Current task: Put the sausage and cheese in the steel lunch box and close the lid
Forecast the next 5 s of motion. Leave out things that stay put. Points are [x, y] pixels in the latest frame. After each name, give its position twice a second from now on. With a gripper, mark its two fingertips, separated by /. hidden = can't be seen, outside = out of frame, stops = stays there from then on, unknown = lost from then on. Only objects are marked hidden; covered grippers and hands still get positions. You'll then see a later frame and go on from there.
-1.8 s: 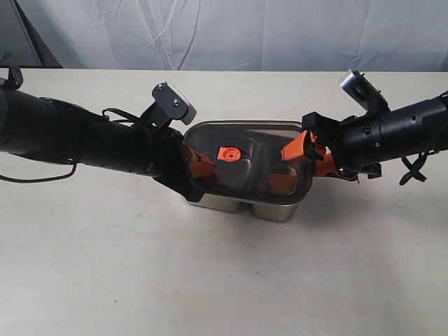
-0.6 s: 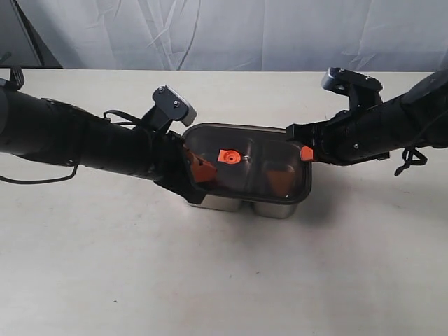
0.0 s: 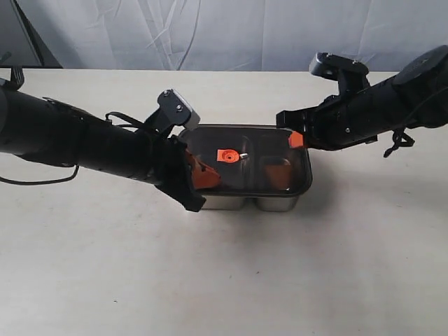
robot's left gripper: [218, 185]/[218, 185] [205, 126]/[205, 126] [141, 132]/[141, 132] [62, 239]/[62, 240] [61, 256]/[61, 256] outside outside outside outside outside outside
robot's right gripper: [294, 143]/[294, 143] [308, 81]/[308, 81] [368, 171]/[368, 171] [336, 284]/[337, 284] stops

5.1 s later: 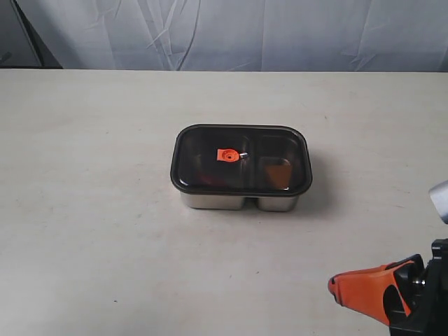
robot's right gripper: [337, 288]/[337, 288] [337, 288]/[337, 288] [314, 205]/[314, 205] [307, 140]/[307, 140] [326, 121]/[326, 121] [336, 114]/[336, 114] [429, 108]/[429, 108] outside [440, 200]/[441, 200] outside outside

